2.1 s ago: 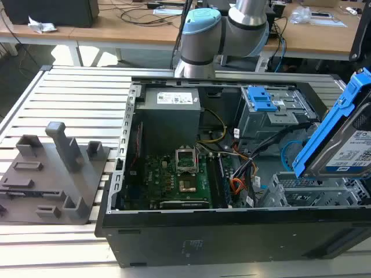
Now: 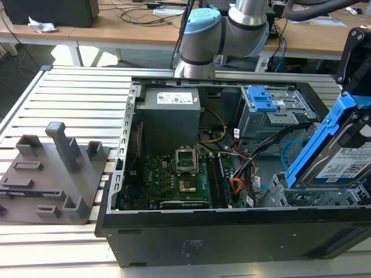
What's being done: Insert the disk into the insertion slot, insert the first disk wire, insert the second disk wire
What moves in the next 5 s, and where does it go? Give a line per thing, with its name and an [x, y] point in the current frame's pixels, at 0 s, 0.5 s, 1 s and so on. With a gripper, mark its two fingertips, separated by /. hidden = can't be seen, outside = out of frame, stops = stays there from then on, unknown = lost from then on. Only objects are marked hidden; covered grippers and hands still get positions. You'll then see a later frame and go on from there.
hard disk in blue caddy: [339, 148] [337, 149] [336, 149] [334, 150] [332, 150] [329, 148] [326, 150] [324, 152] [322, 156] [319, 160] [317, 164]
gripper: [336, 125]/[348, 141] [334, 128]/[346, 144] [332, 131]/[343, 147] [331, 131]/[342, 147] [330, 129]/[341, 144] [328, 128]/[338, 142] [325, 127]/[335, 141] [321, 131]/[331, 145] [319, 135]/[328, 149] [316, 139]/[325, 153] [314, 143]/[322, 157]

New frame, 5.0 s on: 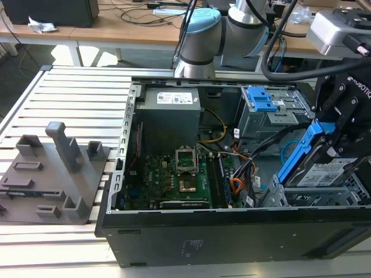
hard disk in blue caddy: [317, 164] [309, 175] [301, 187] [296, 194] stops
gripper: [314, 143]/[322, 157] [313, 144]/[322, 158] [313, 144]/[322, 158] [312, 142]/[323, 160] [315, 147]/[319, 155] [317, 151]/[317, 151] [317, 151]/[317, 151] [318, 151]/[318, 151] [319, 151]/[319, 152] [315, 157]/[316, 157] [315, 158]/[315, 159]

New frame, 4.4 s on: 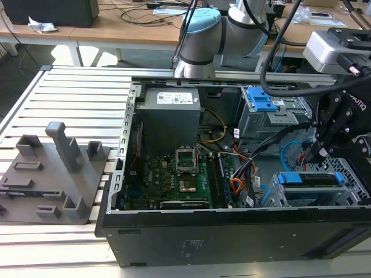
gripper: [316, 155]/[316, 156] [315, 158]/[315, 159] [315, 159]/[315, 159] [315, 159]/[315, 159] [315, 159]/[315, 159] [313, 155]/[317, 162] [311, 152]/[319, 166] [318, 148]/[326, 161] [319, 142]/[327, 155] [317, 137]/[324, 149] [314, 132]/[321, 144]

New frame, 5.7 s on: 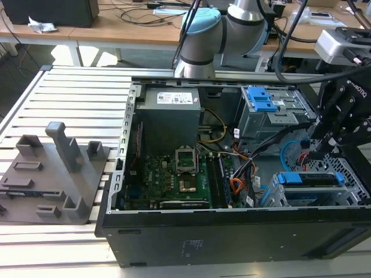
red-orange power wire with black connector: [305, 158] [305, 158] [305, 158] [305, 158] [305, 158] [306, 158] [306, 158] [306, 158] [308, 158] [312, 158] [315, 161]
gripper: [318, 135]/[325, 146] [318, 137]/[324, 148] [319, 139]/[325, 151] [316, 144]/[322, 155] [316, 145]/[322, 156] [316, 145]/[322, 156] [317, 148]/[320, 154] [318, 149]/[319, 152] [322, 149]/[324, 152] [326, 150]/[327, 153] [330, 156]/[331, 159]

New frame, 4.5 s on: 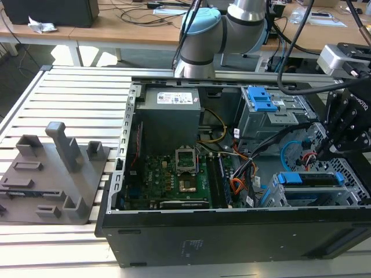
red-orange power wire with black connector: [312, 158] [315, 161] [318, 164] [320, 166] [320, 167] [319, 167] [319, 167] [318, 167] [317, 167] stops
gripper: [326, 150]/[327, 153] [330, 156]/[331, 159] [333, 161]/[334, 164] [334, 162]/[335, 166] [334, 163]/[336, 166] [334, 164]/[336, 168] [333, 165]/[335, 169] [333, 166]/[334, 169] [332, 166]/[333, 170] [328, 164]/[330, 168] [327, 165]/[329, 168]

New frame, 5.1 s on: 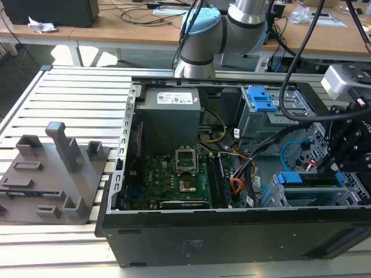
gripper: [327, 165]/[329, 168] [326, 165]/[328, 168] [326, 165]/[327, 169] [325, 167]/[326, 170] [324, 168]/[326, 171] [324, 168]/[326, 171] [324, 165]/[328, 172] [332, 155]/[335, 161] [342, 147]/[342, 147] stops

